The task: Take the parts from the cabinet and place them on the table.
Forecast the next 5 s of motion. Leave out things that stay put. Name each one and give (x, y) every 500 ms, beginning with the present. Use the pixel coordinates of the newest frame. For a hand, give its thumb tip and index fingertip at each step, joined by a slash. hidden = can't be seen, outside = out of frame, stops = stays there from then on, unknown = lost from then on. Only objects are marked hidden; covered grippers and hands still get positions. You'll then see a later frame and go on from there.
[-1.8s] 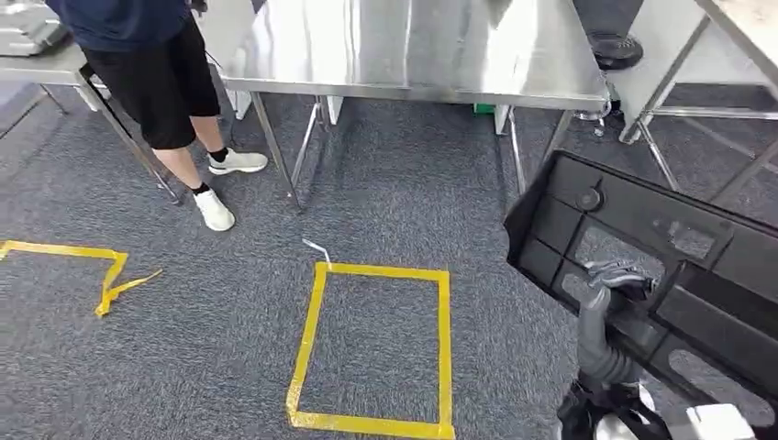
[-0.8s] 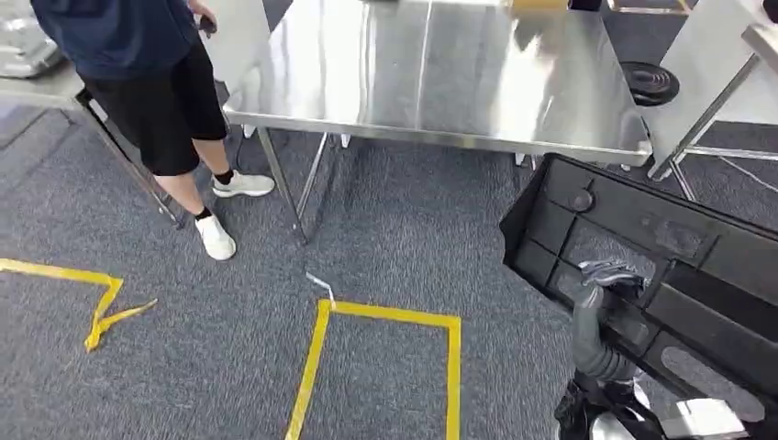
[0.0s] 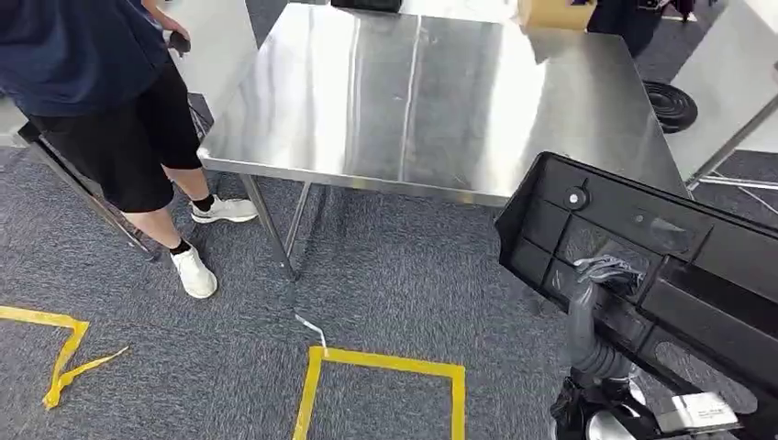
black plastic license plate holder: (686, 295) (684, 293) (628, 298) (531, 245) (391, 122) (362, 91) (371, 75) (435, 128) (435, 154) (420, 174) (412, 193)
right robot hand: (592, 283)/(574, 264) (589, 282)/(572, 264) (511, 278)/(521, 259) (389, 278)/(401, 259) (305, 224)/(303, 202) (322, 177)/(331, 159) (407, 125)/(413, 102) (458, 138)/(469, 110) (464, 155)/(477, 115) (460, 172)/(473, 118) (455, 184)/(468, 124)
standing person's right hand (as seen in image): (174, 35)/(190, 45) (156, 81)/(173, 87) (167, 83)/(184, 91) (148, 101)/(166, 107) (143, 106)/(162, 112) (137, 106)/(154, 111) stops
seated person's left hand (as seen in image): outside (621, 24)/(610, 33) (688, 65)/(678, 74) (719, 64)/(706, 73) (720, 83)/(708, 92) (720, 102)/(709, 113) (723, 86)/(709, 94) (719, 98)/(714, 112) outside outside outside
seated person's right hand (as seen in image): outside (630, 73)/(625, 80) (691, 97)/(684, 105) (723, 77)/(713, 90) (728, 96)/(714, 109) (729, 128)/(723, 141) (729, 120)/(723, 130) (724, 119)/(719, 128) (724, 125)/(720, 134) (724, 132)/(721, 141) (726, 141)/(724, 151)

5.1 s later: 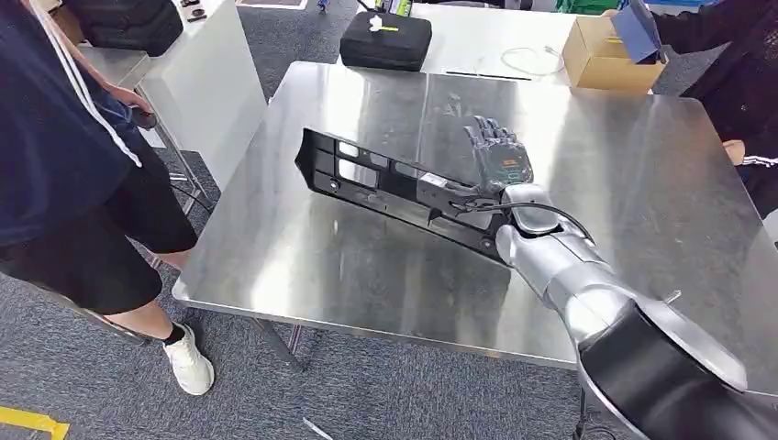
black plastic license plate holder: (413, 197) (423, 204) (425, 205) (426, 205) (427, 205) (427, 205) (414, 198) (421, 181) (407, 161) (416, 141) (411, 122)
right robot hand: (455, 185)/(467, 126) (454, 185)/(466, 125) (441, 179)/(452, 115) (418, 131)/(369, 107) (429, 222)/(341, 181) (444, 324)/(349, 263) (451, 342)/(366, 284) (437, 346)/(352, 285) (426, 343)/(346, 286) (410, 339)/(348, 290) outside
standing person's left hand (as seen in image): outside outside outside outside outside outside outside outside (7, 7)/(55, 21) (84, 133)/(102, 149) (62, 188)/(56, 207)
standing person's right hand (as seen in image): (134, 107)/(152, 114) (126, 103)/(143, 112) (131, 106)/(149, 113) (135, 107)/(154, 114) (141, 110)/(159, 118) (145, 110)/(162, 117) (143, 106)/(161, 114) (156, 86)/(174, 93) (156, 79)/(173, 87) (176, 63)/(191, 70) (186, 52)/(201, 58)
seated person's left hand (as seen in image): outside (625, 4)/(614, 11) (658, 12)/(649, 22) (667, 55)/(659, 69) (668, 63)/(661, 76) (664, 69)/(658, 81) (649, 78)/(642, 90) (645, 77)/(639, 88) (629, 62)/(623, 73) (626, 56)/(620, 65) (611, 44)/(608, 52)
seated person's right hand (as seen in image): (727, 143)/(726, 153) outside outside outside outside outside (718, 157)/(721, 168) (712, 155)/(714, 166) (691, 138)/(693, 150) (687, 129)/(689, 140) (671, 113)/(673, 124)

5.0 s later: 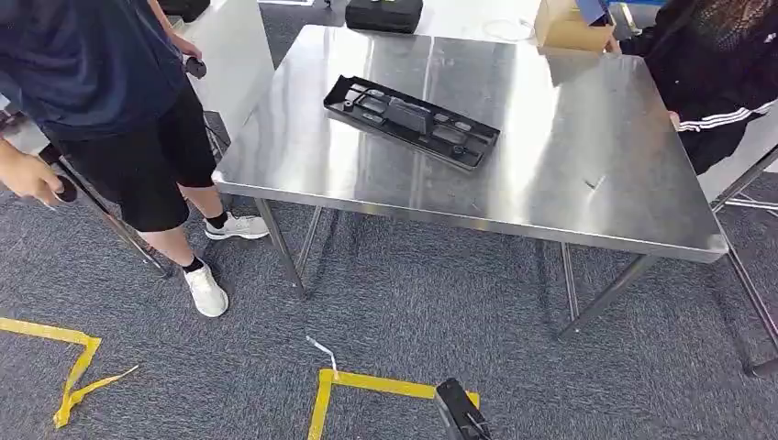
black plastic license plate holder: (411, 122) (422, 100) (425, 86) (427, 72) (414, 50) (419, 42) (455, 35) (497, 29) (579, 43) (636, 52) hidden
standing person's left hand (as seen in image): (62, 188)/(56, 207) (84, 158)/(73, 173) (108, 136)/(97, 150) (131, 114)/(122, 127) (135, 97)/(127, 109) (154, 75)/(148, 87) (201, 55)/(195, 66) (255, 35)/(248, 46) (330, 26)/(324, 35) (393, 22)/(385, 32) (473, 31)/(464, 40)
standing person's right hand (as seen in image): (186, 52)/(201, 58) (202, 30)/(216, 38) (213, 21)/(226, 29) (225, 12)/(236, 19) (219, 4)/(227, 10) outside outside outside outside outside outside
seated person's left hand (as seen in image): (611, 44)/(608, 52) (619, 27)/(614, 36) (617, 18)/(611, 26) (614, 8)/(607, 16) outside outside outside outside outside outside outside
seated person's right hand (as seen in image): (671, 113)/(673, 124) (676, 99)/(677, 108) (668, 92)/(670, 100) (660, 84)/(663, 93) (643, 58)/(645, 68) (637, 55)/(640, 65) outside outside outside outside outside

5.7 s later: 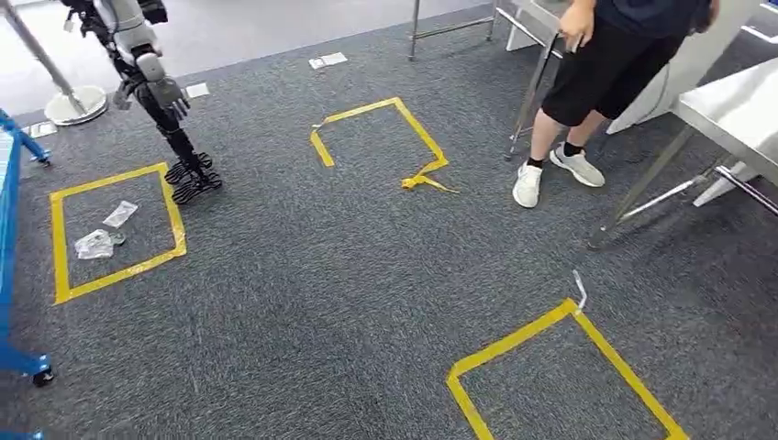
standing person's left hand (as seen in image): (585, 43)/(574, 51) (669, 68)/(655, 75) (746, 95)/(731, 101) outside outside outside outside outside outside outside outside

